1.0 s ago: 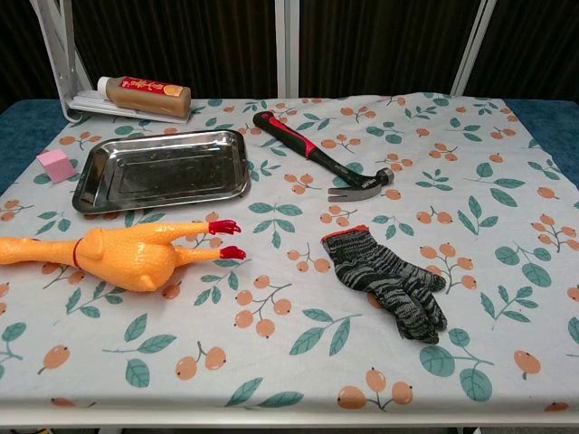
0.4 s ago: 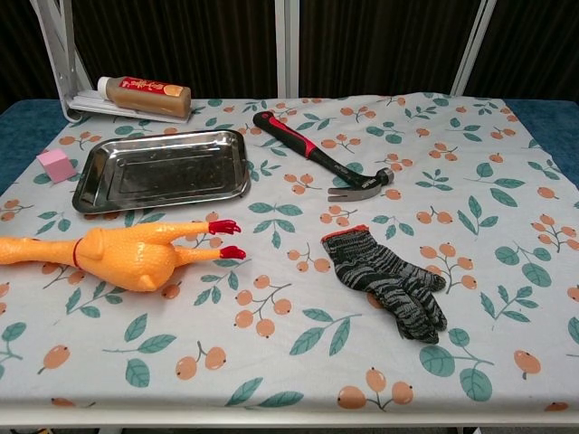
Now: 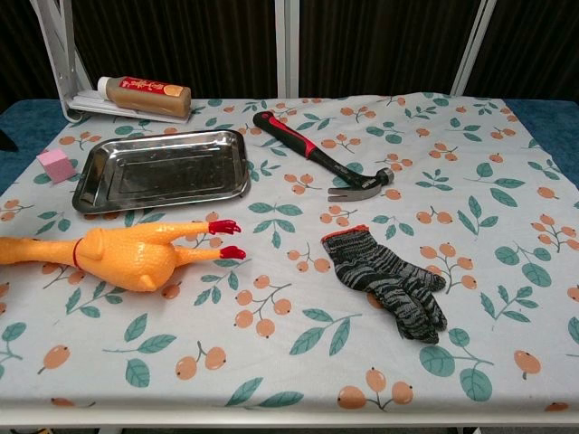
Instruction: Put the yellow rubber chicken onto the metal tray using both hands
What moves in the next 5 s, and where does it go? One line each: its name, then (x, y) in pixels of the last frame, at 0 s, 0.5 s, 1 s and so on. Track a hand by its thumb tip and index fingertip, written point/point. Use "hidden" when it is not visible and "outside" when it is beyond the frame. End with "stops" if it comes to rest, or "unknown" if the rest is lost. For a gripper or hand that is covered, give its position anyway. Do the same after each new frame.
yellow rubber chicken: (116, 254) (116, 254) (116, 254) (127, 233) (164, 190) (228, 140) (256, 120) (252, 118) (248, 125) (246, 116) (240, 101)
left robot hand: (0, 212)/(17, 150) (39, 270)/(77, 214) (51, 267)/(70, 241) (53, 260)/(61, 240) (84, 207)/(94, 184) (147, 159)/(155, 135) (174, 137)/(182, 114) (172, 130)/(179, 108) (171, 127)/(177, 106) (168, 119)/(174, 98) (163, 111)/(167, 90)
right robot hand: outside outside outside outside outside (383, 142)/(298, 24) (351, 148)/(274, 41) (317, 146)/(258, 53) (305, 155)/(261, 84) (303, 147)/(252, 65) (308, 143)/(237, 31)

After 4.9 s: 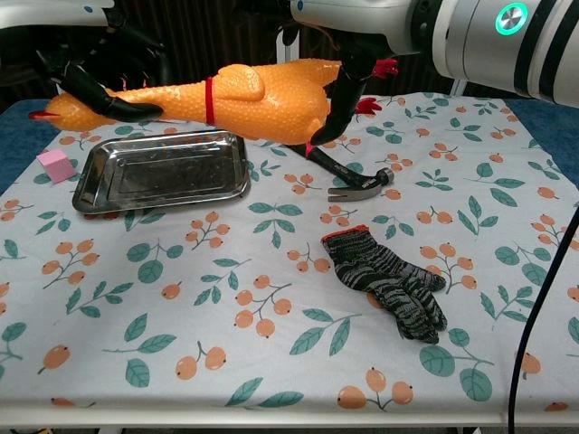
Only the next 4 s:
yellow rubber chicken: (239, 100) (242, 103) (242, 123) (247, 103) (223, 114) (174, 120) (177, 143) (179, 158) (179, 158)
left robot hand: (163, 111)/(166, 89) (166, 112)/(171, 90) (166, 114)/(173, 96) (166, 112)/(172, 91) (151, 114)/(156, 94) (122, 120)/(121, 105) (122, 145)/(129, 110) (97, 149)/(108, 91) (60, 133)/(69, 58)
right robot hand: (310, 143)/(234, 25) (299, 146)/(250, 54) (291, 175)/(248, 94) (301, 143)/(260, 52) (353, 129)/(281, 10) outside outside outside outside

